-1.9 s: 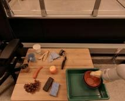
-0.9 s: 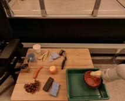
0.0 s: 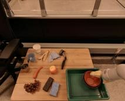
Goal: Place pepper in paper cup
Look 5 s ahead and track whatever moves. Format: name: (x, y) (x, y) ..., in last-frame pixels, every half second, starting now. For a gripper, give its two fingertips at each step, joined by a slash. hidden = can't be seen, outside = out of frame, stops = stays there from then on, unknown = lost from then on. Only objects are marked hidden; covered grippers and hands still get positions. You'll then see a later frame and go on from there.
robot's right gripper: (103, 82)/(91, 75) (104, 80)/(91, 73) (99, 71)/(85, 67) (84, 69)/(71, 68) (82, 69)/(69, 69) (75, 67)/(62, 67) (60, 63)/(47, 65) (54, 63)/(41, 65) (53, 63)/(39, 65) (48, 64)/(34, 65) (46, 66)/(32, 67)

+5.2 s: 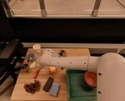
red chili pepper: (37, 72) (37, 72) (37, 72) (37, 72) (37, 72) (37, 72) (35, 73) (37, 72) (40, 69) (46, 64) (49, 60)
robot's right gripper: (45, 67)/(32, 67) (45, 68)/(31, 67) (44, 69)/(31, 69) (44, 70)/(31, 70) (42, 71)/(29, 71) (38, 72)/(32, 72) (36, 73)/(35, 73) (36, 73)/(35, 73) (41, 69)/(40, 69) (49, 62)/(48, 61) (50, 61)/(49, 60)

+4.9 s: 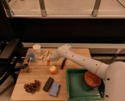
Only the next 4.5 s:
red chili pepper: (49, 60) (50, 58) (50, 52) (46, 46) (44, 46) (42, 46) (40, 45) stops
robot's right gripper: (50, 61)/(49, 60) (51, 58)/(51, 58) (51, 52)/(51, 52) (47, 46)/(46, 46) (45, 45)/(44, 45) (44, 45)/(43, 45) (41, 44)/(40, 44) (43, 45)/(36, 44) (44, 46)/(34, 43) (43, 45)/(33, 43)

